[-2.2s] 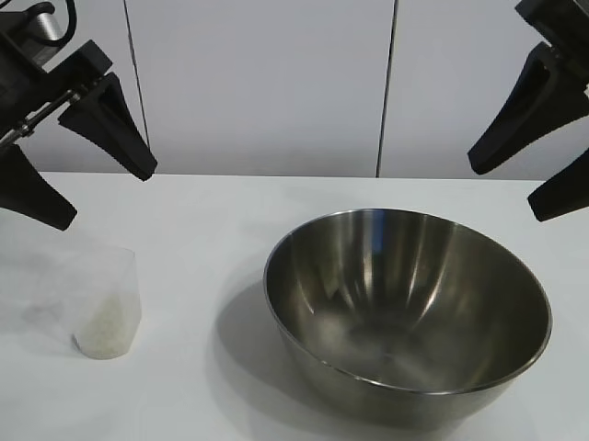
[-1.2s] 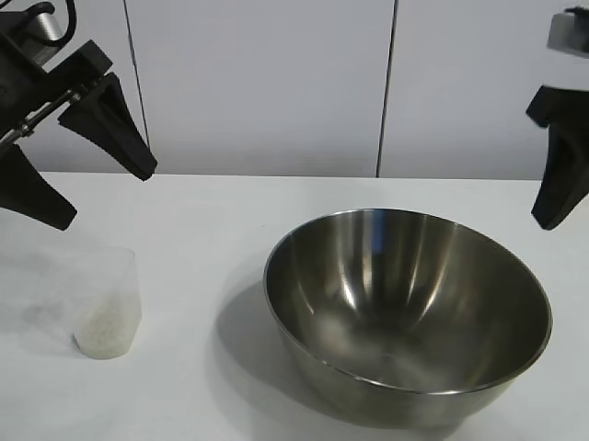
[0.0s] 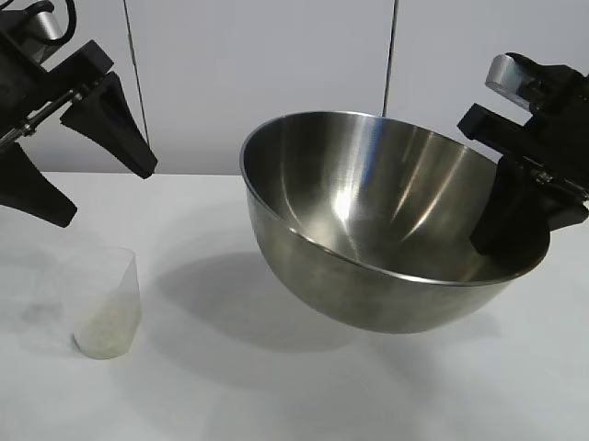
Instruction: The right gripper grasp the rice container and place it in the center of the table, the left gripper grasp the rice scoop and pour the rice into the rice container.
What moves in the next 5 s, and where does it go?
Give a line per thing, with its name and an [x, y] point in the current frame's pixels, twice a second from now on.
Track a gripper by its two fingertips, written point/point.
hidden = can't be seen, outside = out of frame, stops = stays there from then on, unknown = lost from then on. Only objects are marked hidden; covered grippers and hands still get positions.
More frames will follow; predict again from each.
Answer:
stainless steel bowl: [391, 221] [309, 266] [270, 292] [273, 295] [281, 296] [291, 293] stops
right gripper: [478, 246]/[503, 256] [410, 281]/[434, 286] [373, 309]/[395, 309] [379, 281]/[416, 291] [441, 206]/[484, 226] [561, 91]/[587, 112] outside outside outside outside outside

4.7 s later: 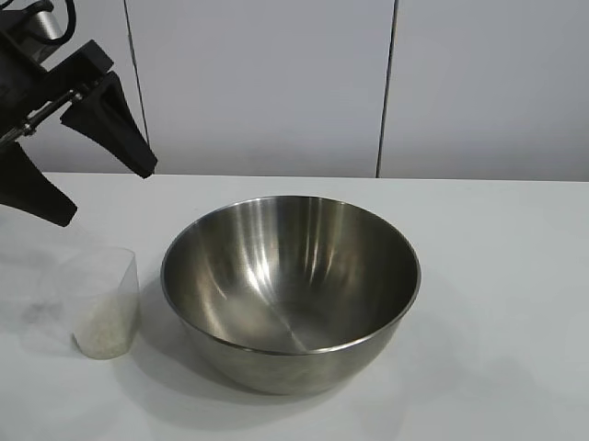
left gripper: [150, 170]/[70, 219] [150, 170]/[70, 219] [151, 168]/[72, 215] [146, 137]/[69, 176] [125, 127]/[50, 133] outside outside [53, 245]/[48, 266] [52, 275]/[47, 294] [55, 298]/[50, 315] [61, 306]/[58, 323]

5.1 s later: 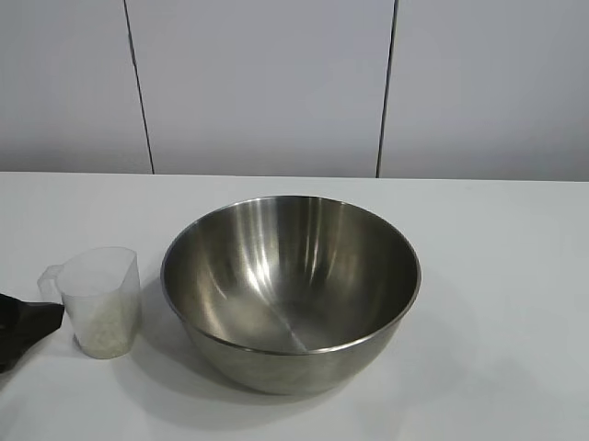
clear plastic measuring cup: [97, 301] [97, 301] [97, 301] [97, 301] [81, 302] [63, 222] [104, 142] [161, 129] [216, 135] [260, 140] [204, 118]
left gripper: [63, 307]/[60, 323] [49, 312]/[47, 328] [58, 303]/[60, 318] [58, 291]/[63, 306] [46, 282]/[43, 317] [25, 200]/[23, 252] [68, 98]/[51, 183] [141, 72]/[105, 165] [215, 71]/[162, 160] [275, 70]/[207, 157] [209, 64]/[179, 150]

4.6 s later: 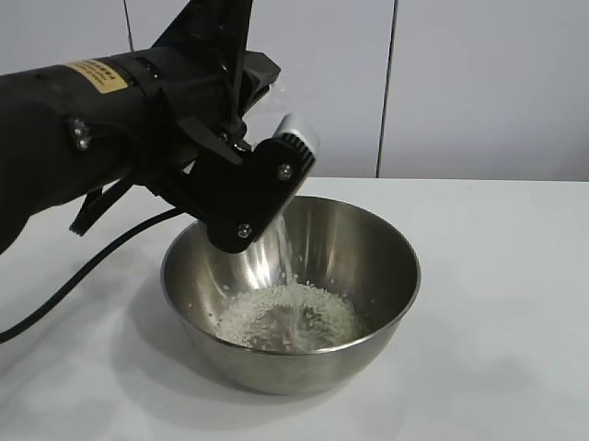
clear plastic measuring cup: [260, 141] [183, 110] [106, 79] [41, 124] [60, 194] [81, 252] [81, 267] [80, 278] stops
left gripper: [275, 70]/[207, 157] [184, 62]/[168, 147] [92, 54]/[128, 138] [3, 103]/[29, 133] [18, 173]/[21, 198] [45, 231]/[43, 259] [47, 245]/[43, 277] [48, 257]/[42, 288] [47, 276]/[33, 303] outside outside

